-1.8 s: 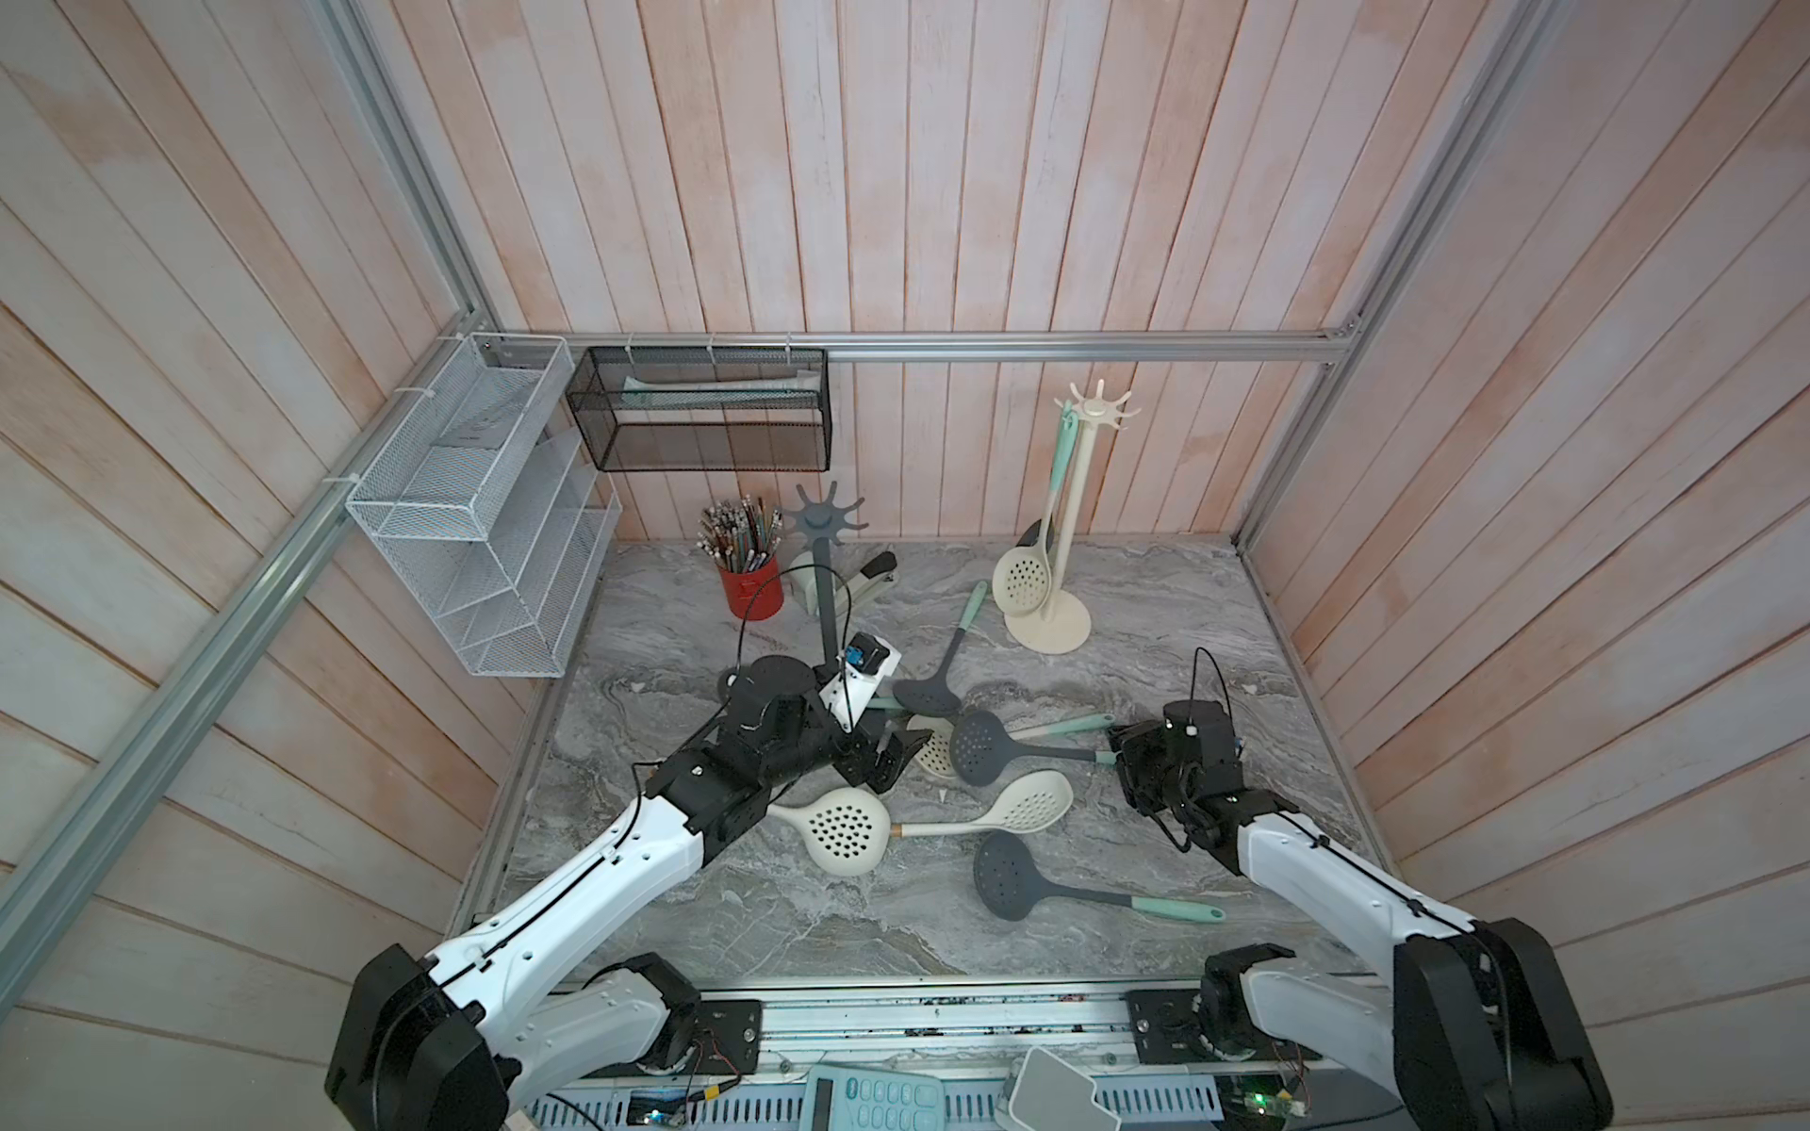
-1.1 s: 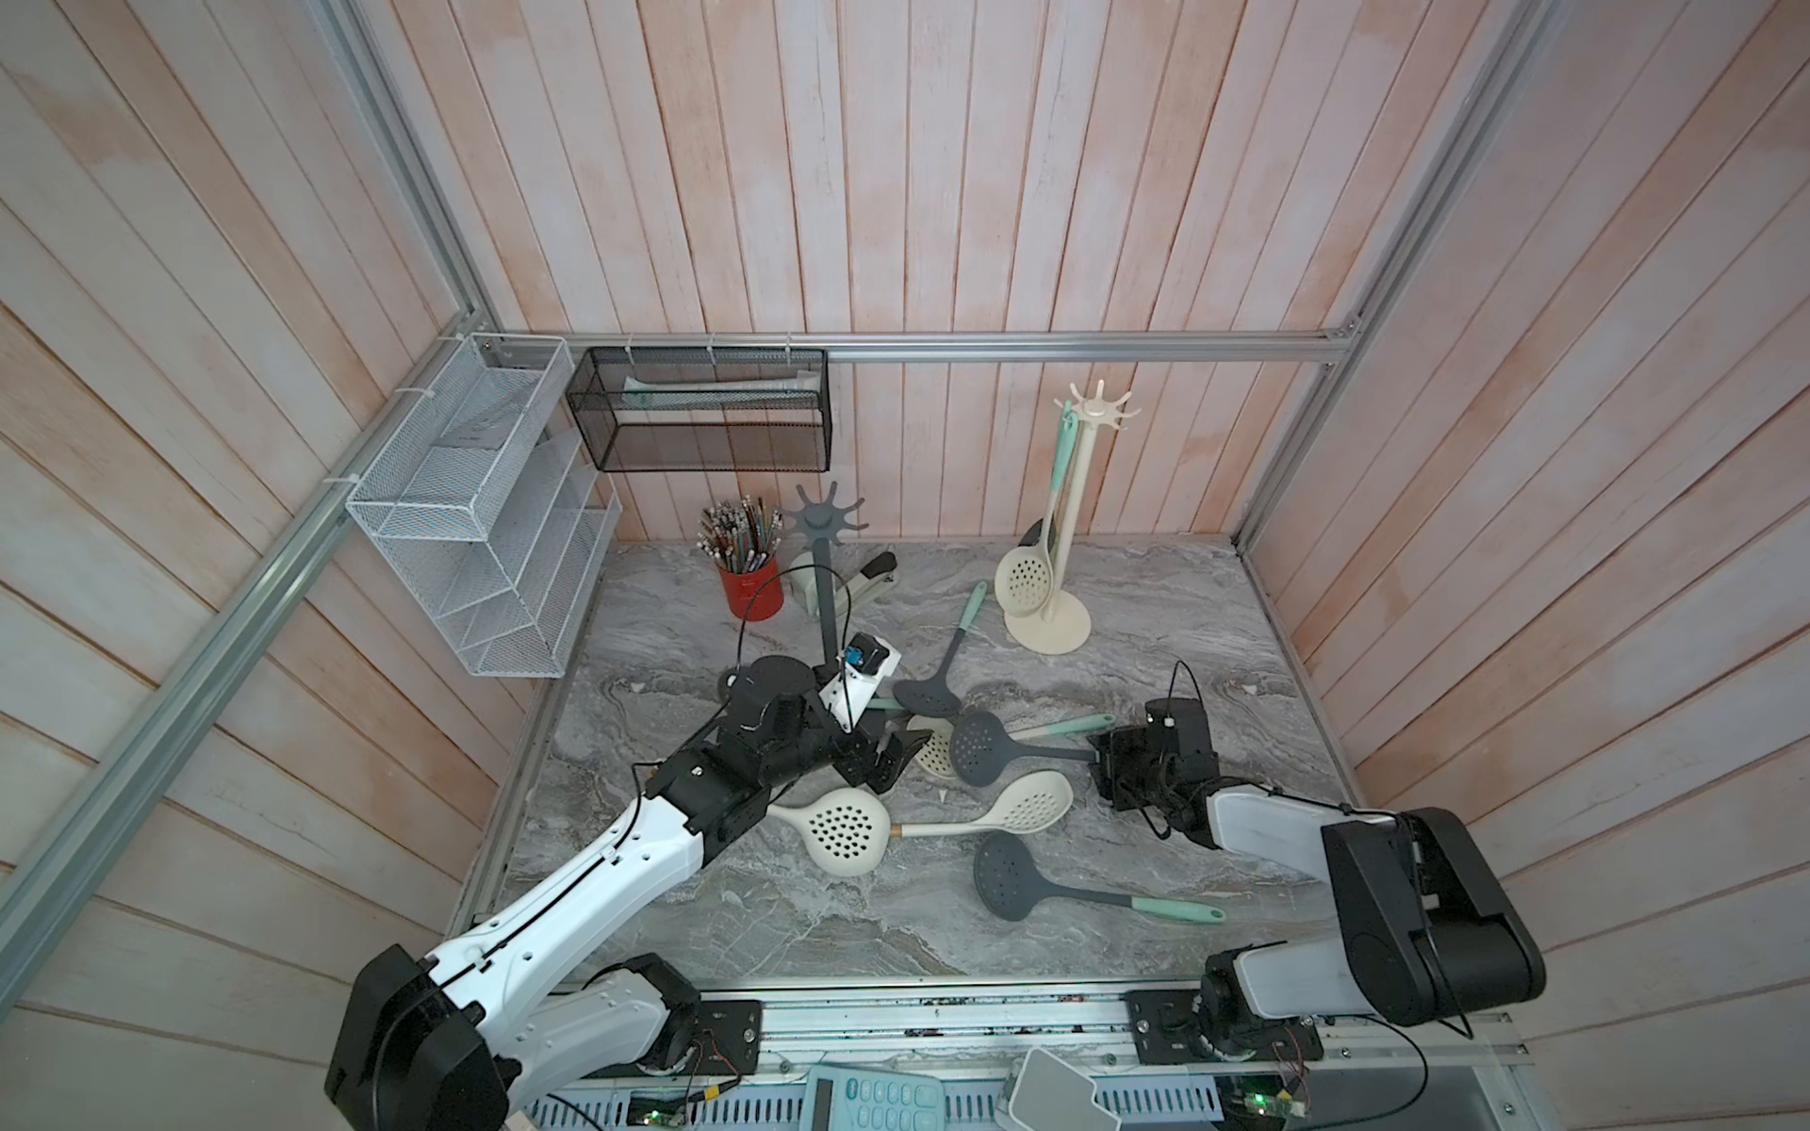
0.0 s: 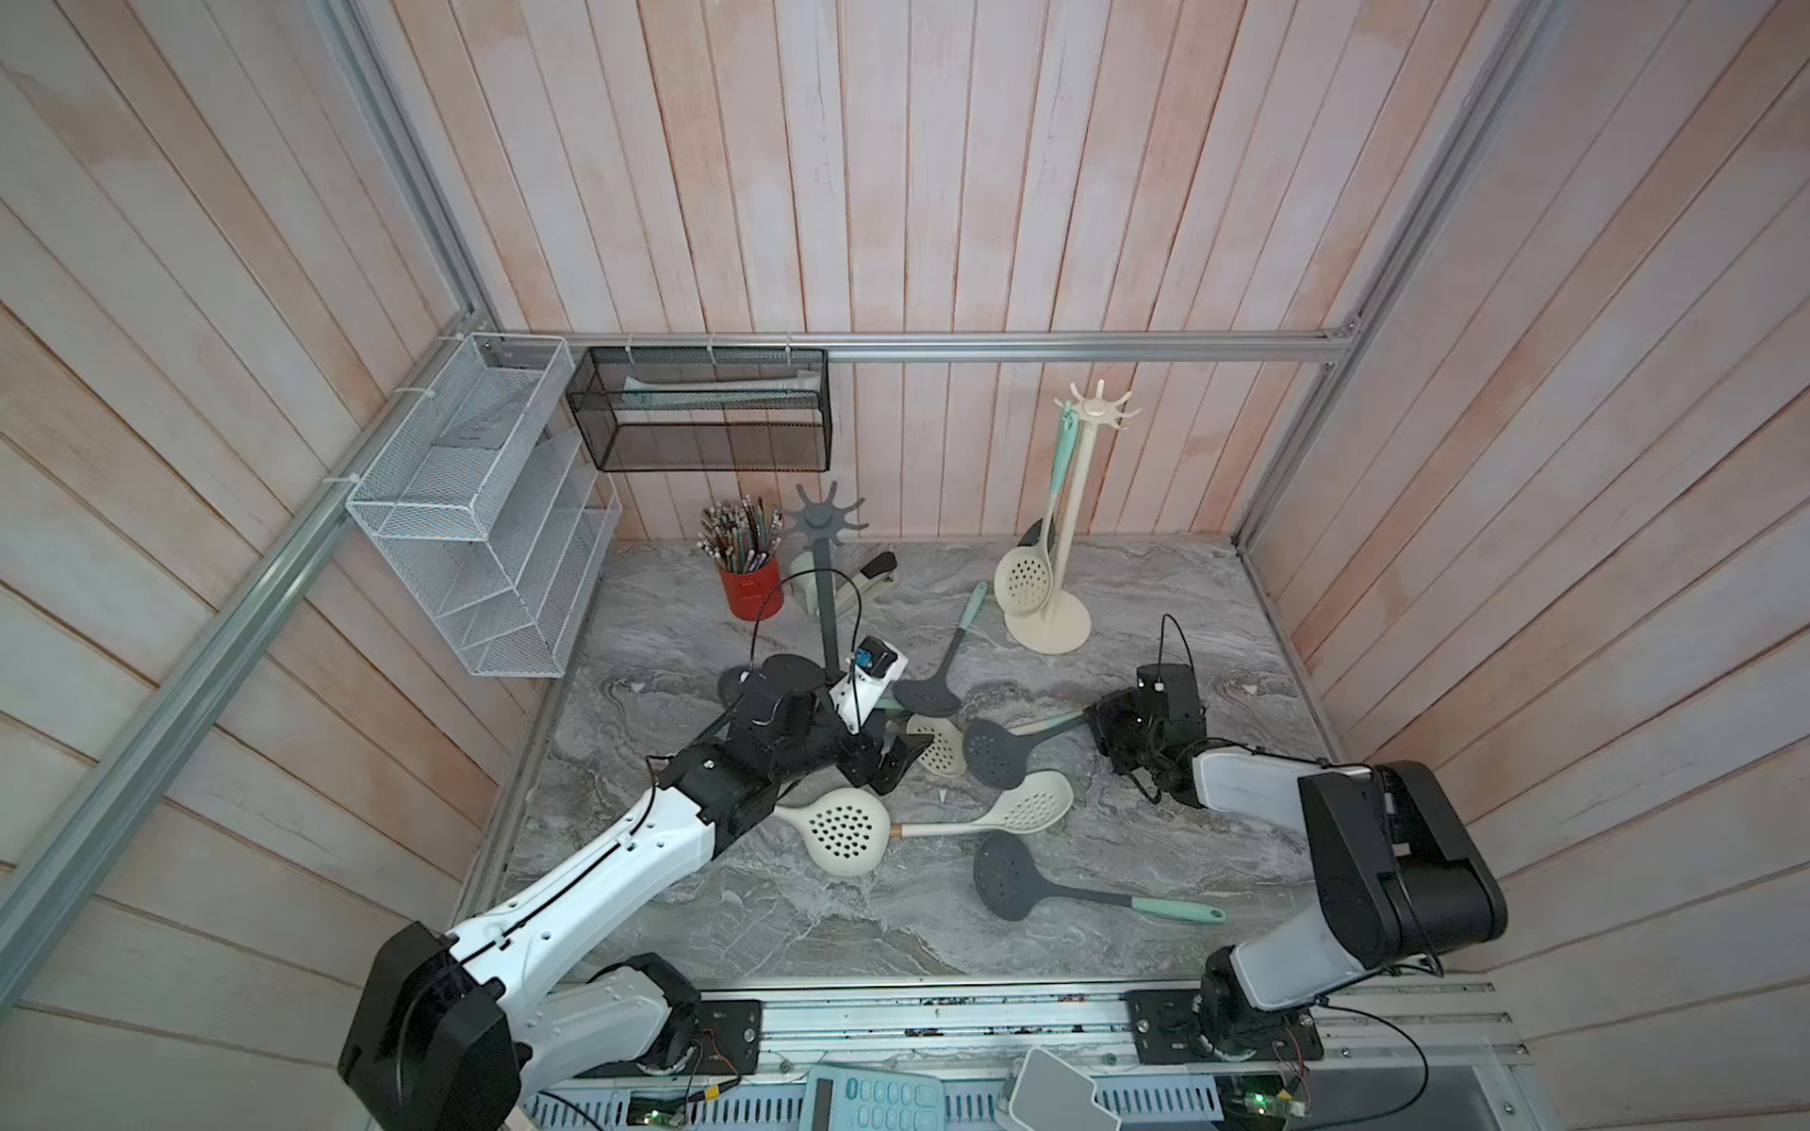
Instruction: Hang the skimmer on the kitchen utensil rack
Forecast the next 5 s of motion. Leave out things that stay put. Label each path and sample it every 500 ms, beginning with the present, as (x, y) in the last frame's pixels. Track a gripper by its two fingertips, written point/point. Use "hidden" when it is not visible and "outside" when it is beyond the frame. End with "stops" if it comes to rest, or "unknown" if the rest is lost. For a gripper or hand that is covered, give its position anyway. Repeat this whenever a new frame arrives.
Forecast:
dark grey skimmer with mint handle: (1063, 732) (1063, 690) (1053, 663) (1006, 698) (991, 720) (983, 718) (978, 712) (978, 712) (978, 708) (1024, 657) (1050, 602)
robot's left gripper: (879, 690)/(930, 740) (875, 688)/(926, 735) (877, 681)/(930, 729) (910, 700)/(957, 748) (951, 677)/(986, 723) (982, 688)/(997, 714) (992, 700)/(994, 702) (988, 705)/(989, 707) (986, 702)/(988, 709) (927, 645)/(974, 695) (919, 654)/(968, 709)
robot's right gripper: (1088, 712)/(1090, 718) (1088, 651)/(1093, 654) (1085, 631)/(1090, 632) (1021, 669)/(1026, 665) (1004, 692)/(1007, 687) (994, 691)/(997, 686) (982, 678)/(986, 670) (972, 681)/(978, 668) (964, 683)/(966, 678) (1022, 627)/(1025, 624) (1064, 559)/(1067, 557)

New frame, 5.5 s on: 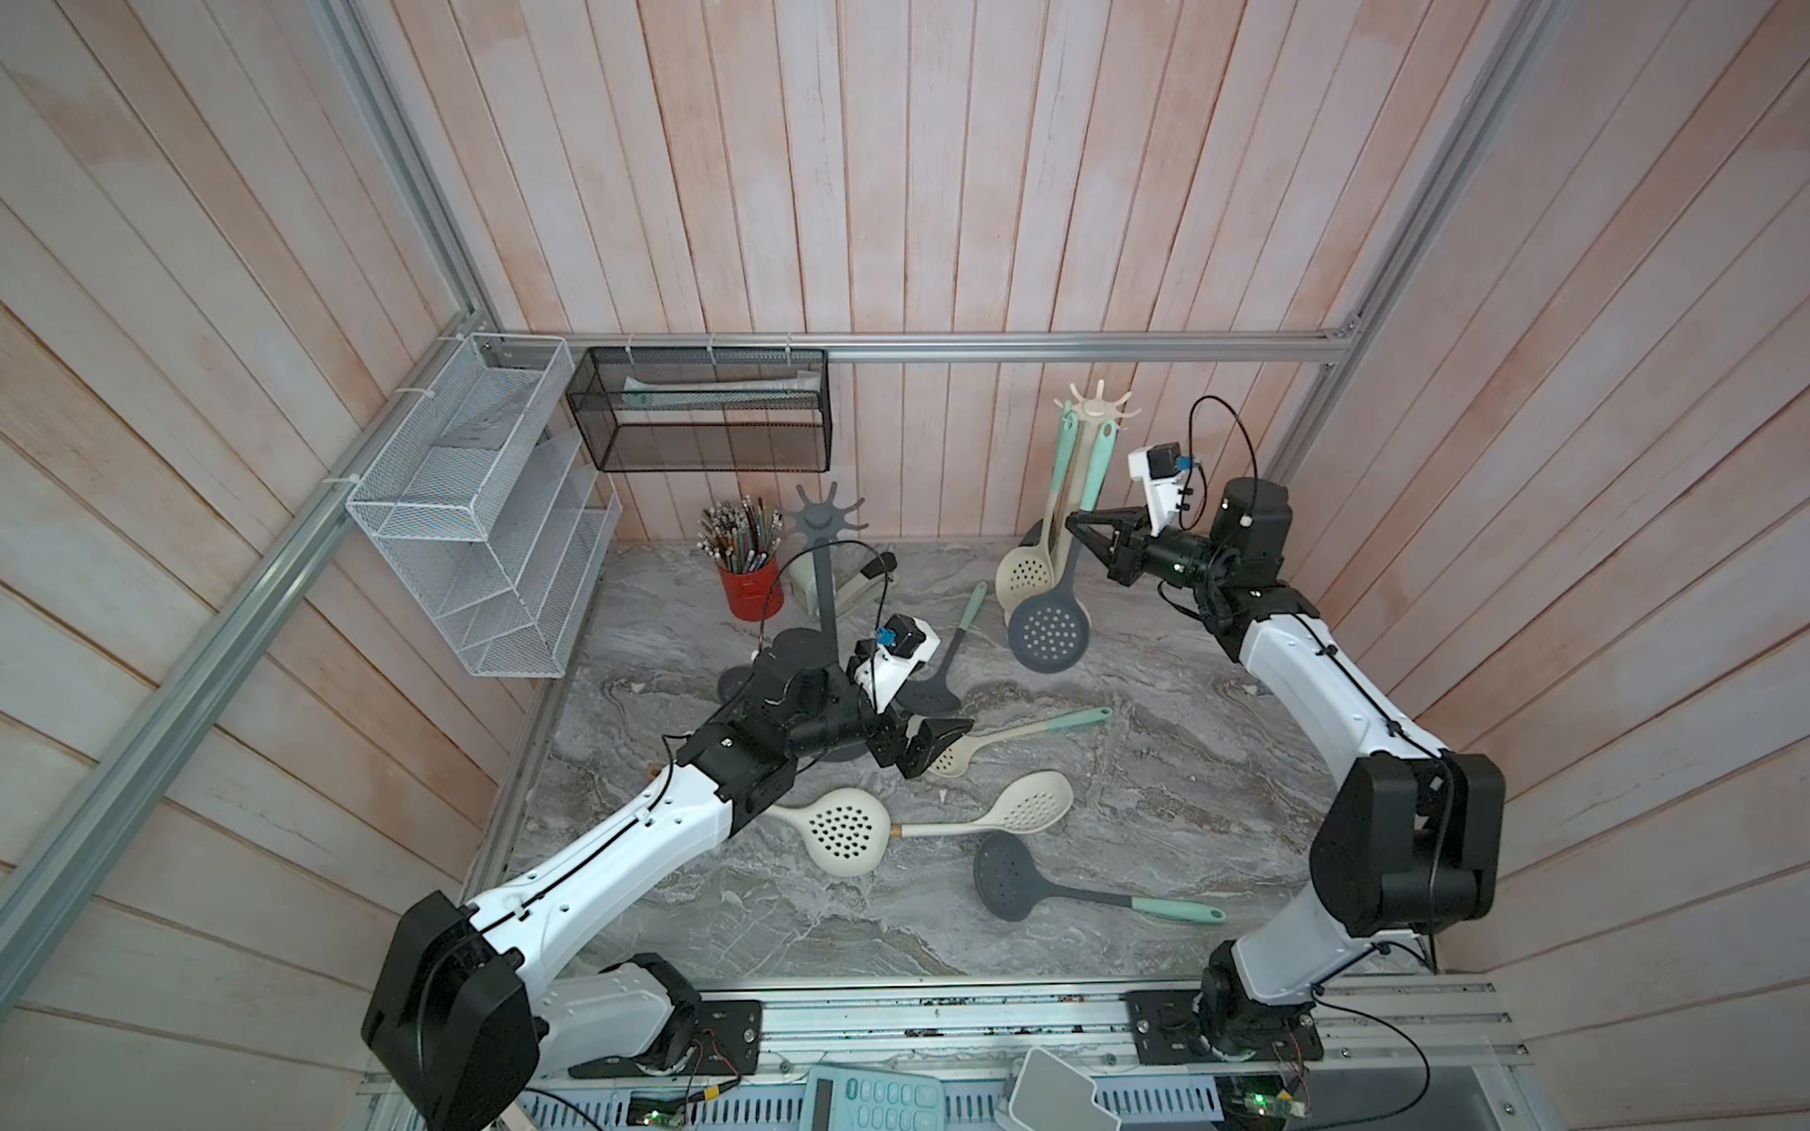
robot's left gripper: (926, 664)/(970, 724) (924, 662)/(967, 723) (925, 663)/(967, 723) (923, 661)/(966, 721) (919, 658)/(963, 718) (917, 657)/(963, 716) (916, 653)/(961, 715) (914, 652)/(960, 714) (913, 654)/(961, 712) (942, 693)/(987, 737) (975, 752)/(1021, 778)
robot's right gripper: (1067, 521)/(1069, 519) (1056, 522)/(1058, 521) (1058, 521)/(1060, 519) (1057, 517)/(1065, 514) (1069, 520)/(1089, 516) (1086, 471)/(1110, 468) (1098, 447)/(1123, 453) (1111, 467)/(1139, 479) (1136, 609)/(1163, 636) (1153, 694)/(1177, 729) (1158, 700)/(1183, 736)

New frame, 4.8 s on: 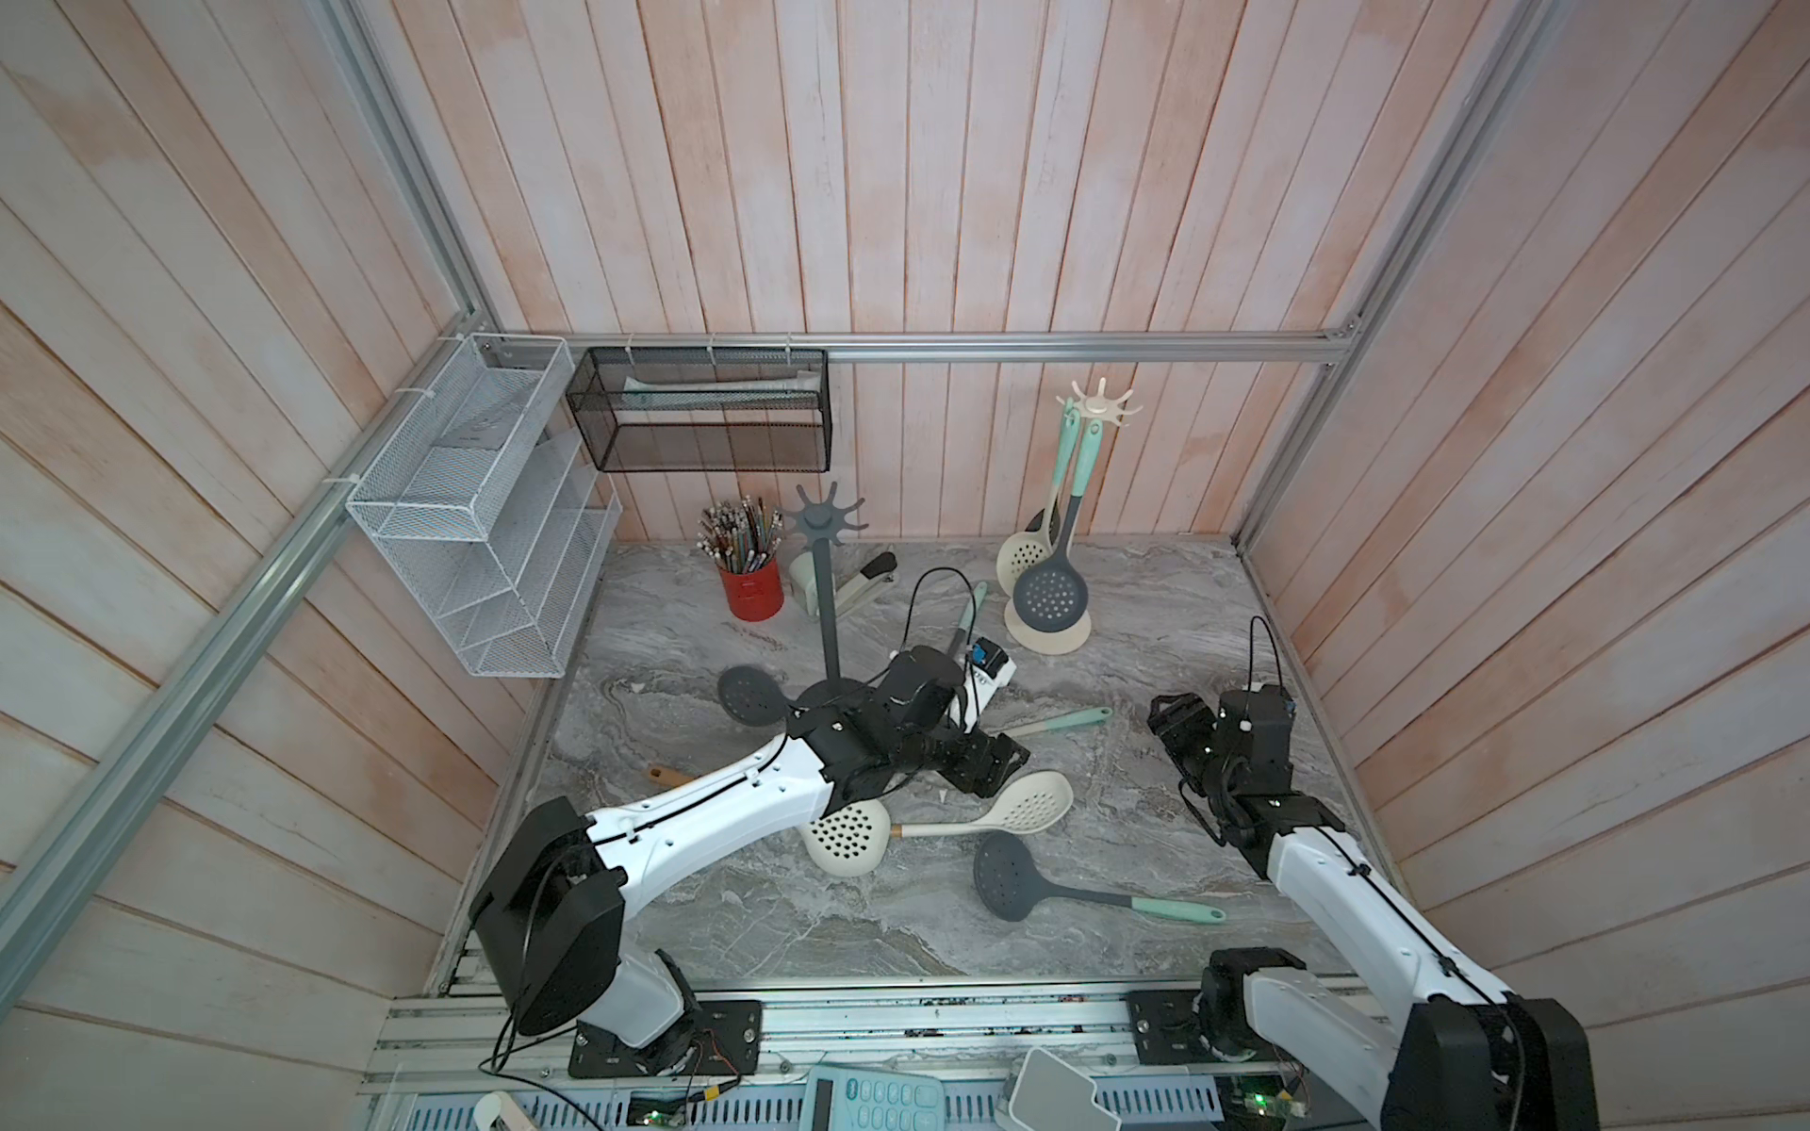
dark grey skimmer with mint handle: (1086, 891) (1087, 891) (1094, 894) (1098, 885) (1086, 825) (1066, 760) (1024, 727) (981, 695) (956, 675) (960, 670) (988, 660)
robot's left gripper: (979, 724)/(1025, 757) (972, 808)/(1013, 829) (972, 853)/(997, 864) (986, 857)/(988, 858) (971, 820)/(973, 820) (939, 779)/(940, 779) (883, 761)/(884, 761) (865, 746)/(867, 746) (865, 742)/(866, 742) (868, 740)/(869, 740) (864, 740)/(907, 730)
robot's right gripper: (1158, 700)/(1183, 736) (1154, 707)/(1179, 742) (1151, 711)/(1176, 745) (1176, 679)/(1200, 714) (1193, 650)/(1223, 683) (1207, 601)/(1246, 621) (1164, 619)/(1196, 617) (1100, 659)/(1125, 641) (1007, 684)/(1030, 656) (972, 640)/(981, 628) (1009, 615)/(1012, 612)

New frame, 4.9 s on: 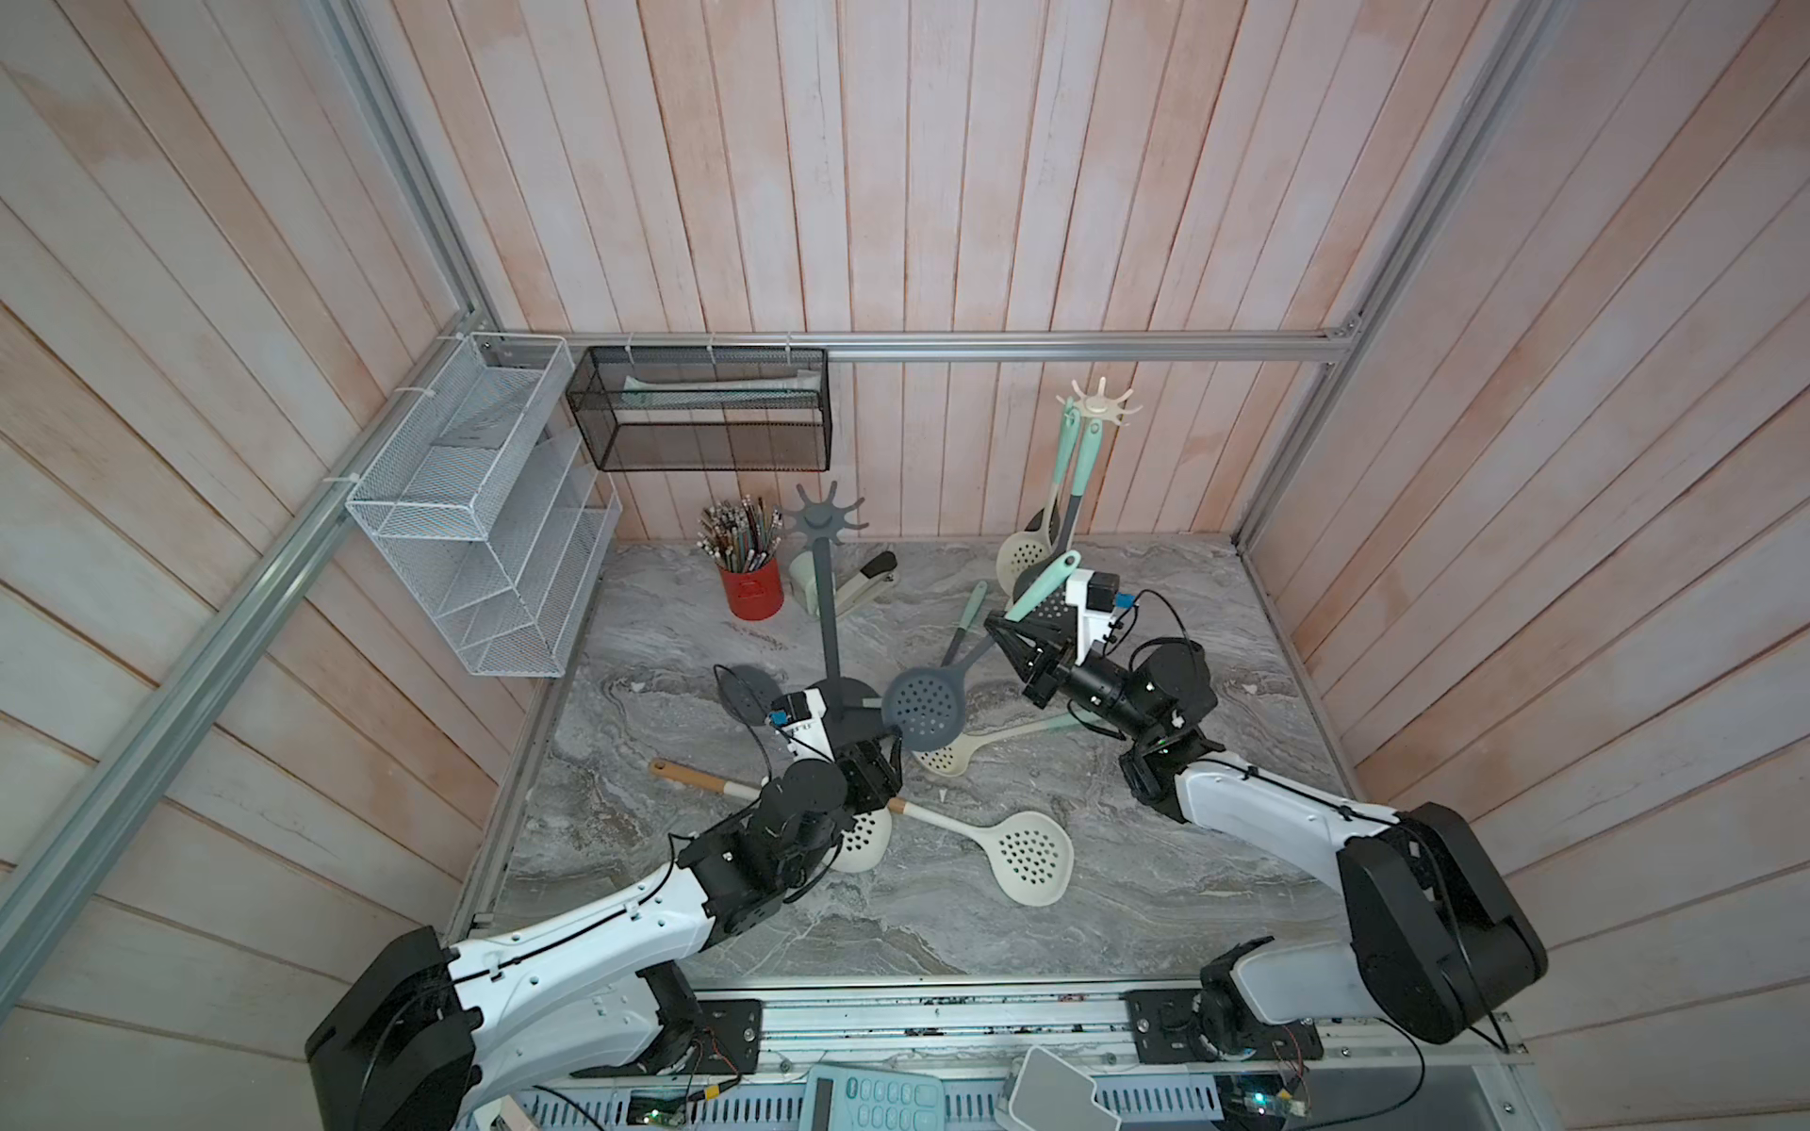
dark grey skimmer with mint handle: (976, 656) (1035, 676) (1037, 686) (1039, 695) (1038, 690) (1033, 662) (1030, 647) (1032, 651) (1076, 636) (1130, 605) (1144, 576)
robot's left gripper: (858, 743)/(898, 731) (951, 717)/(993, 739) (1012, 697)/(1039, 729) (1033, 694)/(1044, 714) (1048, 691)/(1049, 692) (1034, 659)/(1036, 660) (1027, 653)/(1028, 654) (1030, 661)/(1031, 663) (1019, 655)/(1040, 672) (978, 656)/(1024, 703) (968, 691)/(1008, 757)
robot's right gripper: (988, 619)/(991, 616) (1043, 640)/(1045, 636) (1045, 654)/(1046, 650) (1044, 662)/(1045, 657) (1034, 663)/(1040, 639) (1010, 649)/(1035, 627) (1010, 625)/(1037, 611) (1010, 605)/(1027, 597) (1039, 593)/(1047, 589) (1126, 558)/(1134, 555) (1122, 527)/(1129, 524)

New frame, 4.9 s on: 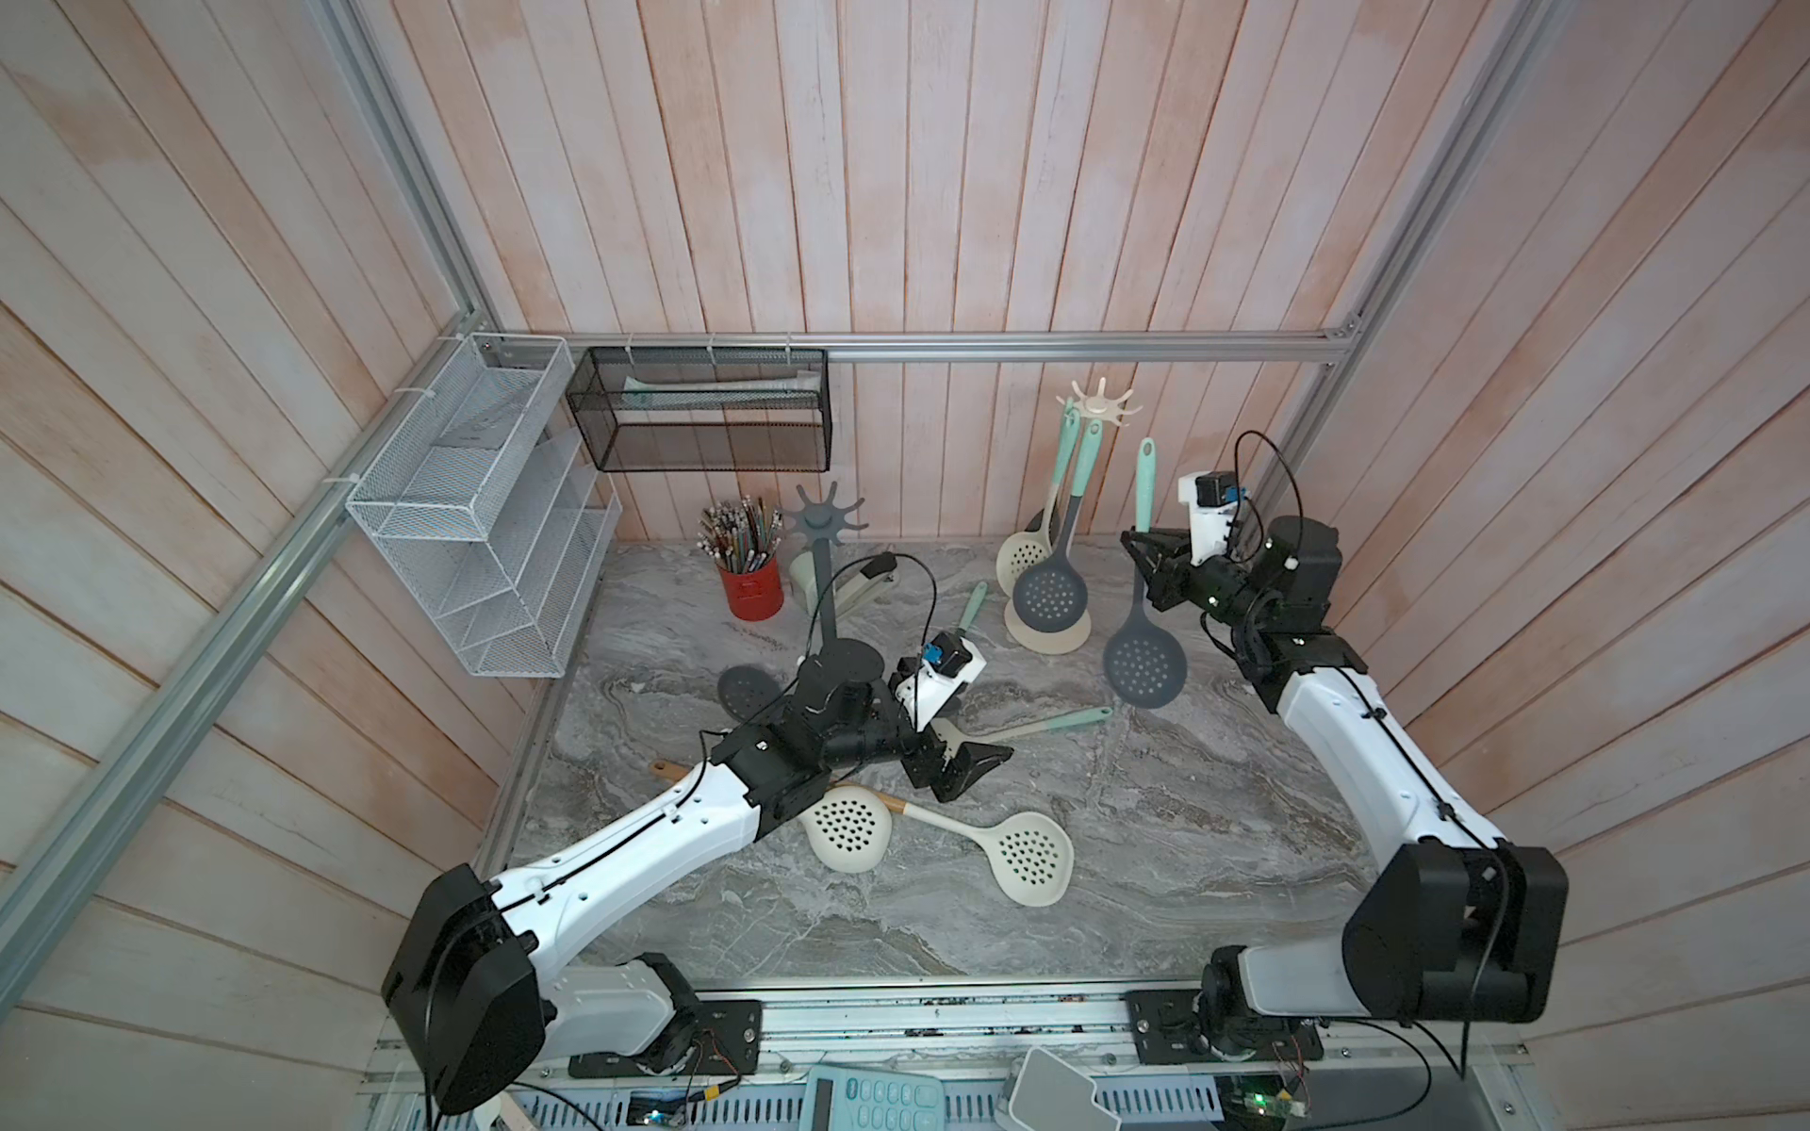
dark grey skimmer with mint handle: (1066, 532) (1066, 532) (1066, 532) (1071, 530) (1083, 529) (1097, 529) stops
dark grey skimmer with mint handle: (1145, 580) (1138, 560) (1131, 549) (1124, 550) (1120, 550) (1112, 547) (1089, 580) (1057, 636) (1031, 681) (1017, 696) (1011, 685)
robot's left gripper: (968, 688)/(1009, 753) (970, 686)/(1009, 755) (969, 688)/(1008, 757) (970, 688)/(1007, 757) (969, 688)/(1007, 757) (968, 685)/(1005, 755) (973, 686)/(1008, 756) (998, 659)/(1027, 720) (1034, 603)/(1053, 640) (1029, 600)/(1040, 619) (1025, 592)/(1029, 596)
robot's right gripper: (1123, 535)/(1130, 533) (1114, 510)/(1120, 507) (1109, 506)/(1115, 503) (1106, 510)/(1111, 508) (1105, 509)/(1109, 507) (1107, 502)/(1109, 500) (1114, 539)/(1117, 537) (1052, 606)/(1055, 602) (1019, 645)/(1022, 640) (1001, 665)/(1003, 659) (988, 659)/(998, 633)

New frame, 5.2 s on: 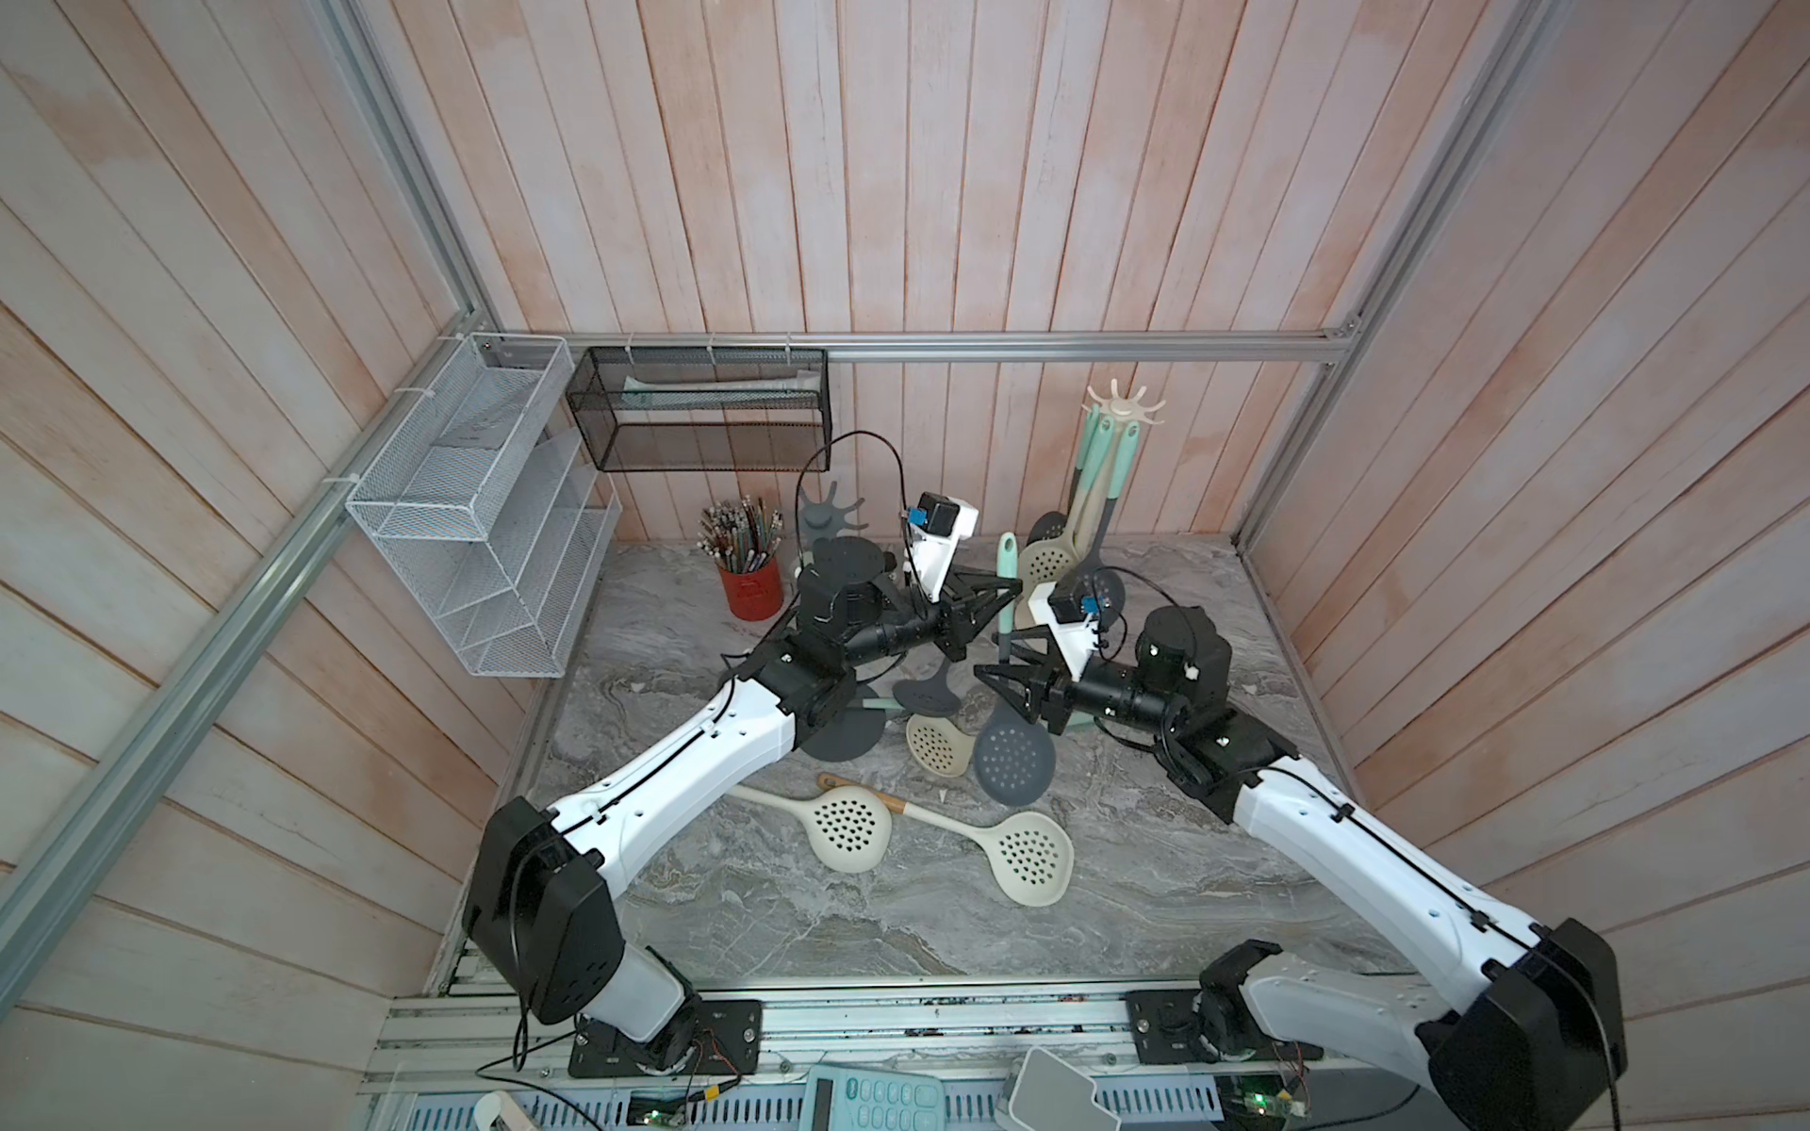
dark grey skimmer with mint handle: (1010, 676) (1012, 664) (1017, 657) (1109, 625) (1188, 588) (1196, 551) stops
robot's left gripper: (1014, 580)/(1019, 583) (998, 567)/(1003, 568) (994, 567)/(999, 569) (974, 576)/(1020, 604) (969, 632)/(1012, 687) (966, 669)/(1000, 737) stops
robot's right gripper: (975, 669)/(993, 640) (976, 649)/(1001, 630) (982, 644)/(989, 639) (1080, 610)/(1087, 607) (1160, 577)/(1167, 575) (1164, 544)/(1170, 541) (1157, 534)/(1162, 531) (1144, 540)/(1149, 537) (1160, 541)/(1165, 539) (1153, 542)/(1159, 539) (1143, 547)/(1148, 544)

